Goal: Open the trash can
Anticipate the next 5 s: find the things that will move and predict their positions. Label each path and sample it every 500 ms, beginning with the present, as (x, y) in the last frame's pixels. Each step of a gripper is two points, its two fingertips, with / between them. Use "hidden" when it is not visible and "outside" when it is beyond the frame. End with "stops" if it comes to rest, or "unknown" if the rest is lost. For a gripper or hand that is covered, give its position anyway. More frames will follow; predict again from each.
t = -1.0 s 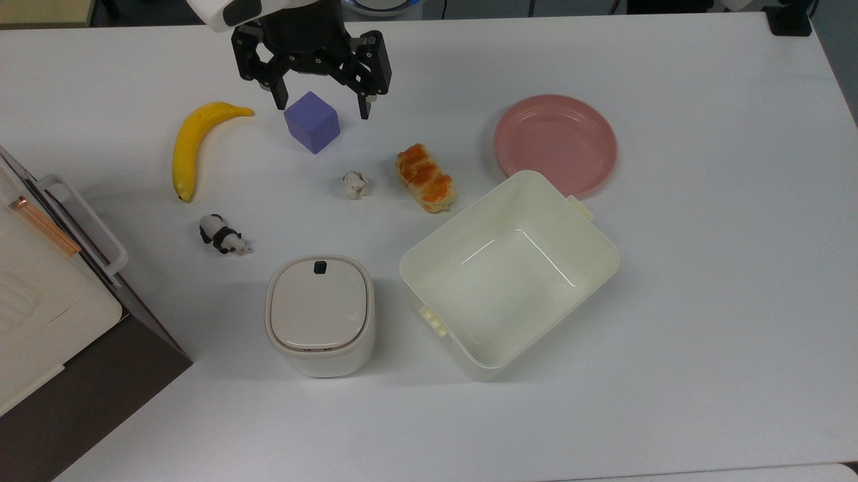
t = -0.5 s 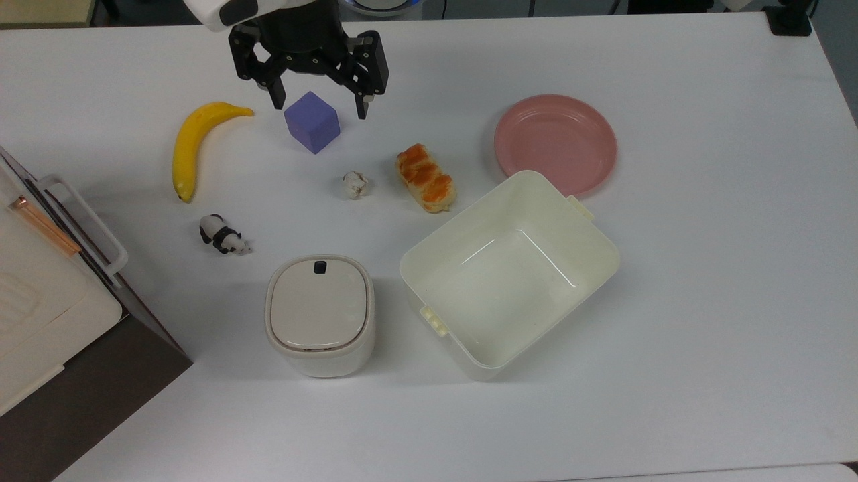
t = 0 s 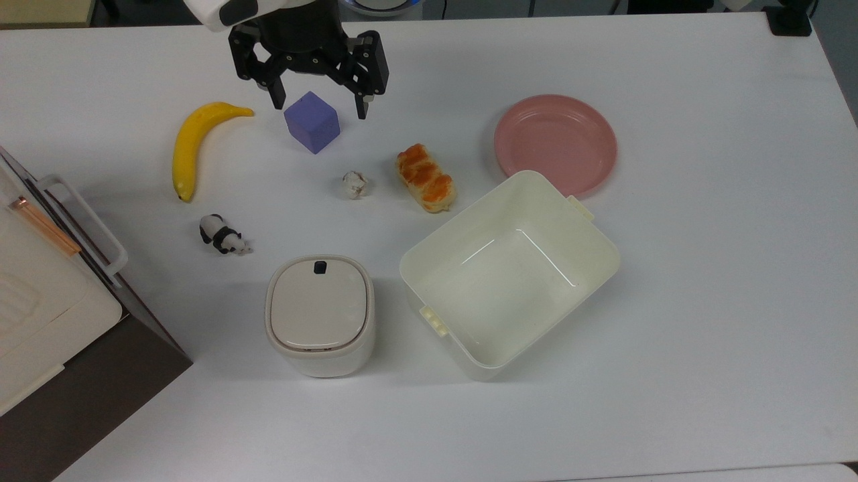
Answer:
gripper: (284, 106)/(360, 114) (280, 105)/(356, 114) (281, 105)/(357, 113) (283, 106)/(359, 113) (286, 110)/(359, 116) (336, 164)/(345, 165) (344, 235)/(344, 236) (314, 253)/(315, 253) (310, 259)/(310, 259) (310, 270)/(311, 270) (309, 277)/(310, 277)

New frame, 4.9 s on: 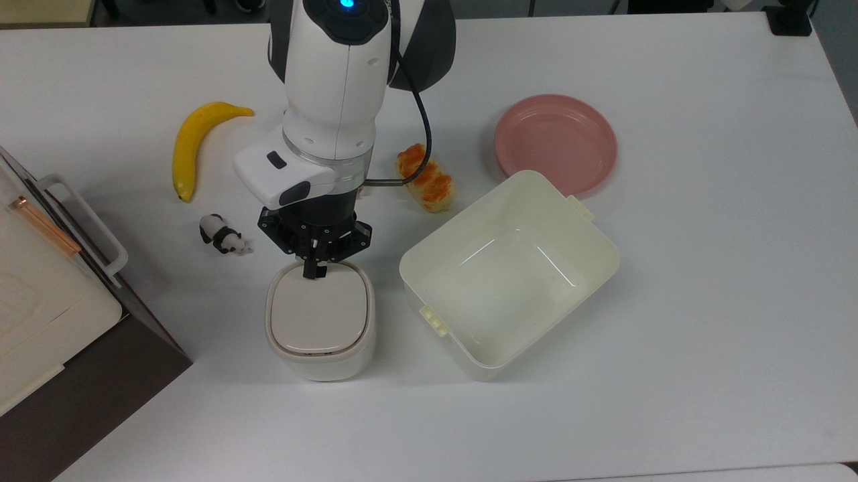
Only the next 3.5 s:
gripper: (311, 277)/(312, 277) (309, 278)/(309, 278) (307, 277)/(308, 277) (312, 231)/(313, 231) (323, 167)/(324, 167) (327, 132)/(333, 132) (298, 128)/(361, 125) (286, 113)/(364, 108)

